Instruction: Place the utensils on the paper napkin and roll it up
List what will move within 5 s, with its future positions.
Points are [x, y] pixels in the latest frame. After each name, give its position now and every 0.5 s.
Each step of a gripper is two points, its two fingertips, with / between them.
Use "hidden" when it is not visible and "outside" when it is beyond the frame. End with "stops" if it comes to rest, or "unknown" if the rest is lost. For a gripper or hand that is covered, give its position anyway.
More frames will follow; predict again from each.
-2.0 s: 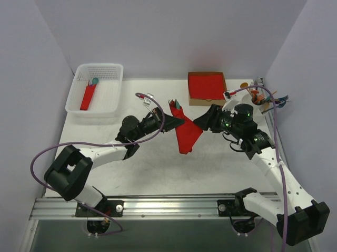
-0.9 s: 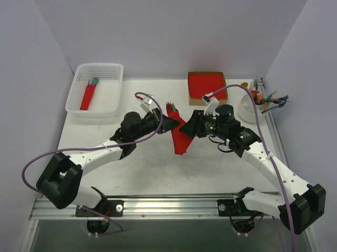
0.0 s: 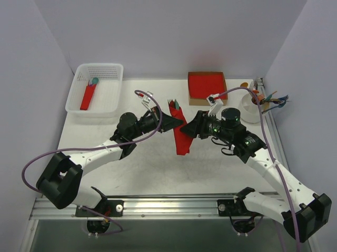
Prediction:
left gripper: [183, 122]/[182, 121] [184, 122]/[183, 121] [184, 122]/[183, 121] [185, 123]/[184, 121] [185, 123]/[183, 122] [184, 123]/[183, 122] [185, 124]/[184, 122] [185, 125]/[184, 123] [186, 126]/[185, 125] [186, 129]/[185, 127] [186, 131]/[184, 129]

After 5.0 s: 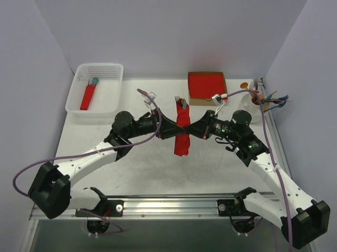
red napkin wrapped around utensils: [182, 127] [188, 118] [190, 113] [190, 111] [191, 110] [191, 109] [190, 111] [188, 112] [183, 113] [181, 112] [180, 111]
left gripper: [186, 131]/[184, 129] [188, 135]/[185, 130] [189, 136]/[185, 130] [189, 136]/[185, 128] [192, 131]/[187, 121] [192, 129]/[186, 120] [190, 136]/[184, 127] [185, 140]/[179, 131] [177, 129]/[168, 121] [177, 125]/[172, 117] [181, 124]/[176, 118]
right gripper: [184, 128]/[185, 130] [187, 119]/[189, 121] [189, 115]/[191, 117] [190, 114]/[192, 116] [191, 114]/[193, 116] [192, 113]/[193, 115] [190, 114]/[192, 116] [188, 114]/[189, 116] [183, 115]/[185, 117] [181, 114]/[182, 116] [180, 114]/[182, 116]

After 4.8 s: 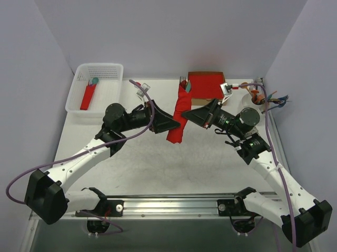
left gripper: [180, 125]/[175, 119] [182, 123]/[176, 117] [185, 125]/[178, 118] [187, 127]/[179, 119] [186, 129]/[180, 122] [185, 129]/[182, 124] [186, 128]/[184, 125] [188, 124]/[186, 121] [189, 120]/[187, 118] [191, 120]/[189, 118] [192, 120]/[190, 118]
right gripper: [181, 113]/[183, 115] [179, 115]/[180, 117] [178, 115]/[179, 117] [177, 115]/[179, 117] [177, 118]/[179, 120] [177, 119]/[179, 121] [178, 120]/[179, 123] [184, 125]/[178, 132] [187, 126]/[173, 138] stops

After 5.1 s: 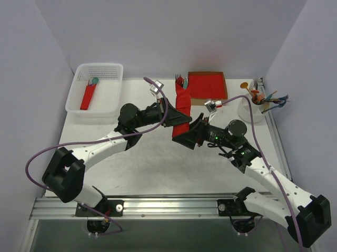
red napkin wrapped around utensils: [182, 107] [181, 107] [131, 88] [104, 80] [104, 76] [107, 88] [113, 94] [120, 96] [128, 99] [130, 99] [131, 100]
white plastic basket: [95, 89] [95, 89] [95, 89] [95, 89] [95, 89] [95, 89] [99, 91] [106, 95] [114, 99] [117, 102] [119, 104]
red napkin roll with round teal spoon: [89, 94] [89, 94] [89, 94] [89, 94] [89, 94] hidden hidden hidden [105, 106] [106, 107] [108, 110]
left gripper: [192, 120]/[190, 118] [191, 119]/[189, 117] [143, 96]/[141, 94] [117, 87]/[114, 85] [113, 84]/[110, 82] [113, 96]/[109, 94] [117, 103]/[114, 101] [126, 105]/[122, 103] [134, 107]/[131, 105] [137, 108]/[134, 106] [137, 108]/[135, 106]
right gripper: [189, 126]/[172, 140] [187, 128]/[171, 141] [166, 126]/[164, 129] [145, 116]/[144, 118] [140, 116]/[139, 118] [140, 117]/[139, 120] [140, 115]/[139, 118] [141, 109]/[140, 112] [141, 104]/[140, 106] stops

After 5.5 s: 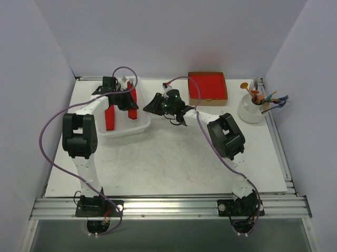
red napkin wrapped around utensils: [132, 100] [132, 101] [132, 103] [136, 107] [139, 110] [140, 111] [140, 112] [140, 113] stops
left gripper: [138, 109]/[136, 107] [138, 109]/[136, 107] [139, 111]/[136, 110] [143, 115]/[139, 114] [145, 118]/[141, 117] [145, 120]/[141, 119] [146, 120]/[141, 119] [146, 120]/[140, 119] [146, 120]/[139, 119] [146, 119]/[138, 120] [147, 119]/[137, 120]
right gripper: [144, 108]/[143, 110] [145, 111]/[144, 113] [146, 112]/[146, 114] [147, 113]/[146, 116] stops

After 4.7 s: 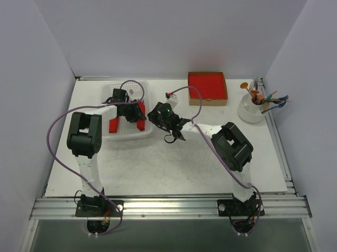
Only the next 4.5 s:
red napkin wrapped around utensils: [141, 114] [140, 115] [140, 115] [138, 116] [136, 116] [136, 117] [135, 116] [133, 115] stops
left gripper: [146, 119]/[137, 120] [147, 118]/[136, 120] [145, 118]/[133, 120] [144, 117]/[130, 121] [143, 118]/[127, 121] [138, 111]/[121, 116] [133, 100]/[118, 95] [125, 108]/[111, 90] [120, 124]/[101, 110] [118, 136]/[94, 129]
right gripper: [148, 114]/[148, 117] [148, 114]/[148, 117] [147, 114]/[147, 117] [147, 114]/[147, 117] [146, 115]/[146, 118] [146, 115]/[146, 118] [145, 115]/[145, 117] [147, 112]/[149, 119] [155, 112]/[159, 124] [174, 125]/[180, 139]

